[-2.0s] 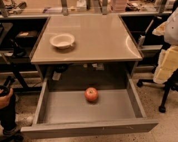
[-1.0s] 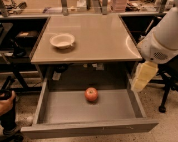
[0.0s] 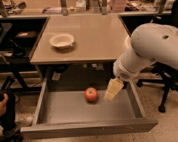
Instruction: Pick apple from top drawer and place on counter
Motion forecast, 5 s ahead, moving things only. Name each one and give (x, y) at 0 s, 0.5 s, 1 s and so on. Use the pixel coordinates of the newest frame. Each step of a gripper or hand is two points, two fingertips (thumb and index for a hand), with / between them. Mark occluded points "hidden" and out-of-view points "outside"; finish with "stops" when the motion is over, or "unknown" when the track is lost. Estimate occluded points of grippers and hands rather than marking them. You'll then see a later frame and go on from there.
red apple: (91, 94) (91, 94) (91, 94) (91, 94) (91, 94) (91, 94) (91, 94) (92, 93) (92, 91) (92, 88) (93, 85)
robot gripper: (107, 100)/(114, 67) (101, 102)/(109, 70) (89, 103)/(99, 78) (86, 102)/(95, 80) (85, 102)/(94, 83) (85, 102)/(94, 84) (85, 104)/(93, 86) (87, 101)/(92, 88) (88, 98)/(92, 86) (88, 95)/(93, 83) (88, 92)/(93, 80)
human hand: (6, 94)/(0, 97) (12, 91)/(3, 94) (13, 92)/(2, 95) (7, 92)/(0, 94) (12, 94)/(2, 97) (14, 98)/(5, 100) (16, 103)/(7, 103) (15, 103)/(7, 104) outside outside outside

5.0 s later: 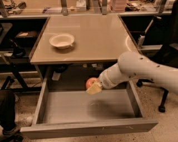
red apple: (93, 85) (93, 72) (94, 60) (91, 49) (88, 44) (86, 41) (85, 42) (87, 44) stops
robot gripper: (88, 92)/(93, 80) (88, 80)/(93, 67) (87, 68)/(93, 55) (85, 57)/(90, 44) (83, 50)/(88, 39) (81, 47)/(86, 37) (81, 47)/(85, 37) (83, 49)/(87, 39) (83, 50)/(87, 40) (83, 50)/(87, 40) (82, 51)/(88, 38)
human hand: outside outside outside (6, 52)/(8, 55) (9, 53)/(11, 56) (15, 55)/(16, 59) (17, 58)/(19, 62) (8, 67)/(5, 69) outside outside outside

